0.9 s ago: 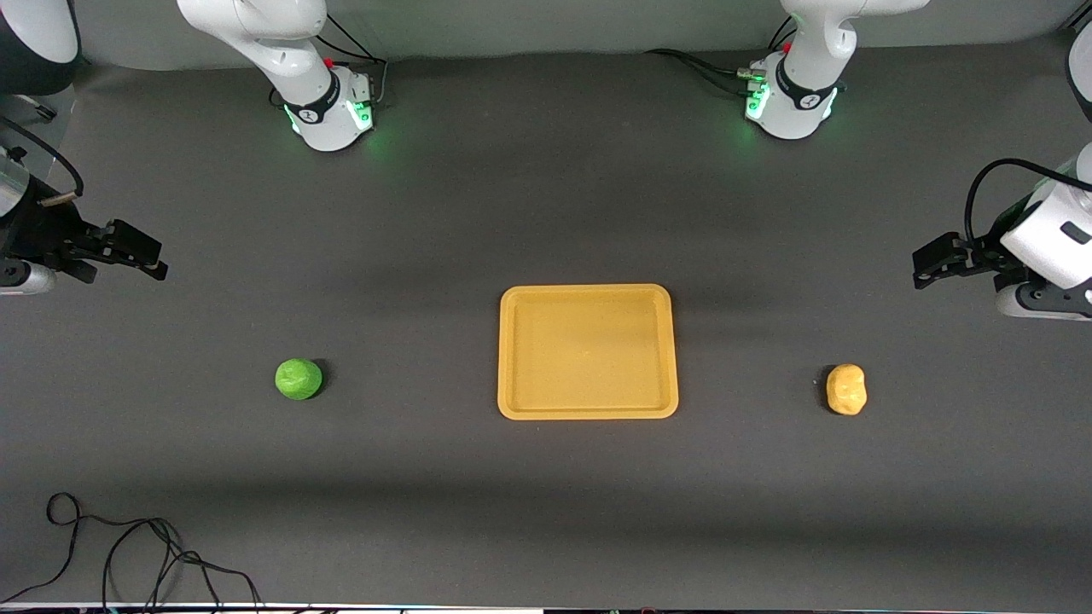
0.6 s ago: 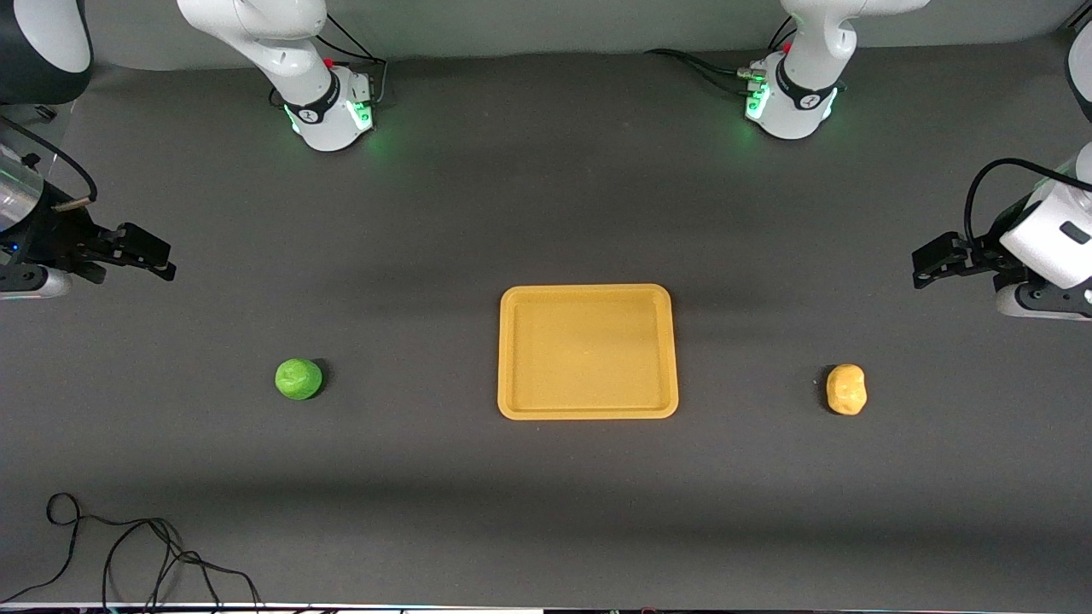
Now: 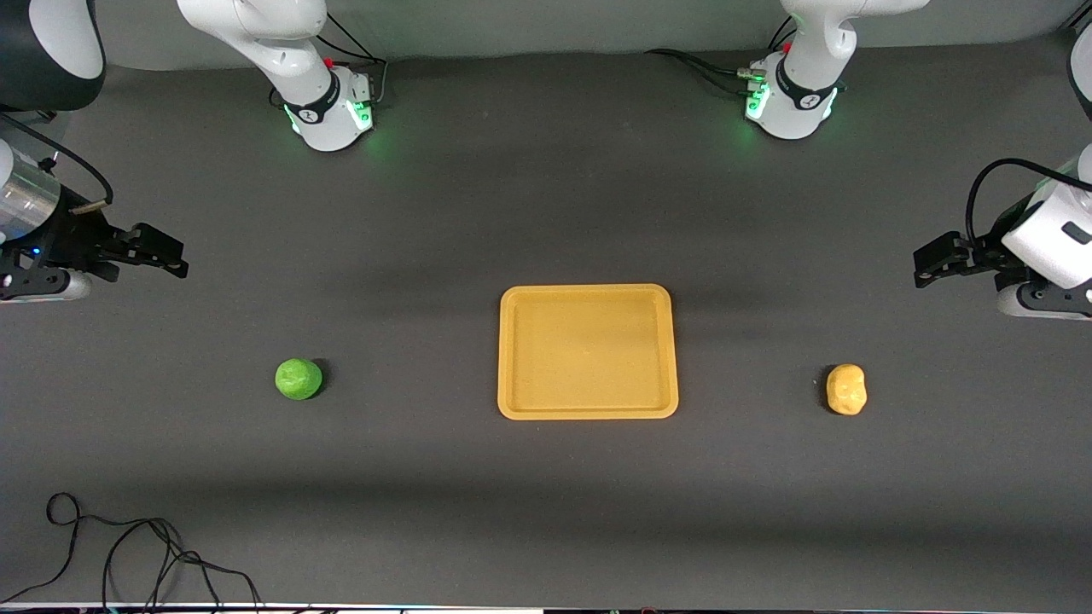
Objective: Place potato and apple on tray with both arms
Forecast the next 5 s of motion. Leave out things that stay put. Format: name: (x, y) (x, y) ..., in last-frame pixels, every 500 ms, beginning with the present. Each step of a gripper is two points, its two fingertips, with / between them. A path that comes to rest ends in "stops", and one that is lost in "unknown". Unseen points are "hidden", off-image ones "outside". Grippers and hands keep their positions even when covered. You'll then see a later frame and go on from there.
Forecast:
green apple: (299, 379) (299, 379) (299, 379) (299, 379) (299, 379) (299, 379) (296, 374) (269, 337) (291, 316) (308, 314) (313, 317)
yellow potato: (846, 389) (846, 389) (846, 389) (846, 389) (846, 389) (845, 389) (844, 388) (819, 361) hidden hidden hidden
robot's left gripper: (920, 281)/(995, 285) (918, 284)/(991, 287) (895, 341)/(959, 342) (840, 396)/(893, 398) (822, 403)/(871, 406) (818, 397)/(862, 400) (824, 399)/(855, 401) (816, 374)/(852, 371) (703, 353)/(737, 346) (619, 354)/(648, 346) (632, 365)/(661, 357)
robot's right gripper: (120, 276)/(183, 272) (161, 296)/(219, 293) (217, 333)/(267, 330) (248, 358)/(292, 356) (259, 375)/(302, 375) (280, 382)/(319, 384) (282, 379)/(316, 379) (242, 342)/(281, 342) (271, 321)/(310, 322) (303, 315)/(343, 318) (300, 319)/(340, 322)

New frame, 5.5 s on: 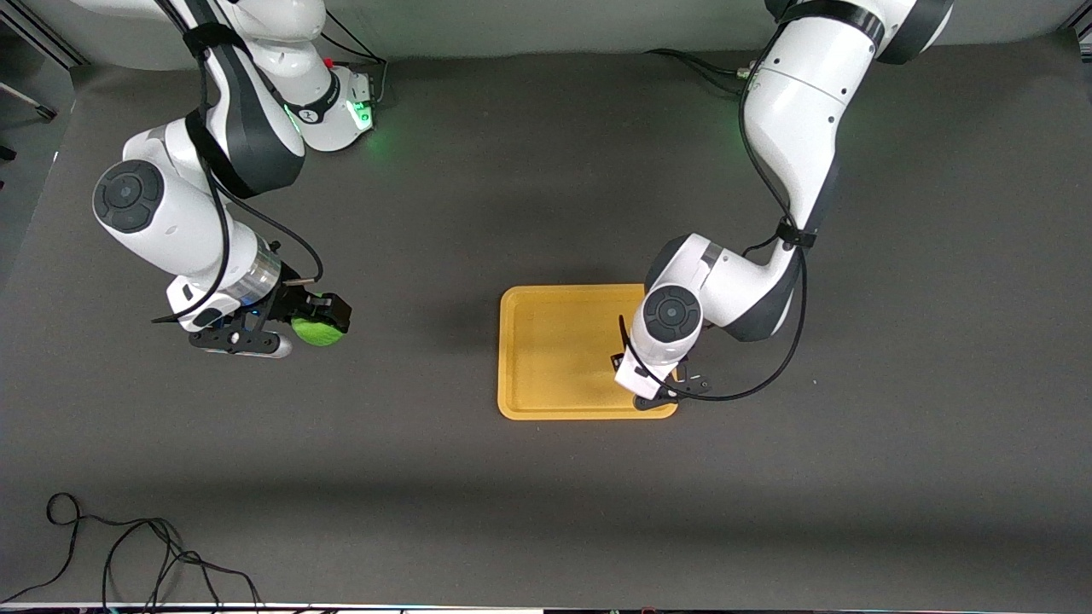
green apple: (319, 321) (394, 321) (460, 345) (528, 346) (533, 365) (548, 367) (570, 362) stops
robot's left gripper: (631, 366)/(662, 357) (626, 367)/(670, 354) (679, 376)/(729, 368) (872, 363)/(936, 363) (919, 326)/(989, 326) (941, 313)/(1012, 310) (936, 310)/(1006, 309) (946, 308)/(1016, 307) stops
robot's right gripper: (304, 324)/(344, 328) (376, 320)/(415, 327) (444, 344)/(480, 358) (509, 340)/(544, 355) (514, 362)/(546, 376) (530, 364)/(562, 378) (550, 359)/(581, 371) (541, 363)/(582, 379) (480, 366)/(524, 389) (329, 362)/(384, 384) (169, 336)/(230, 353)

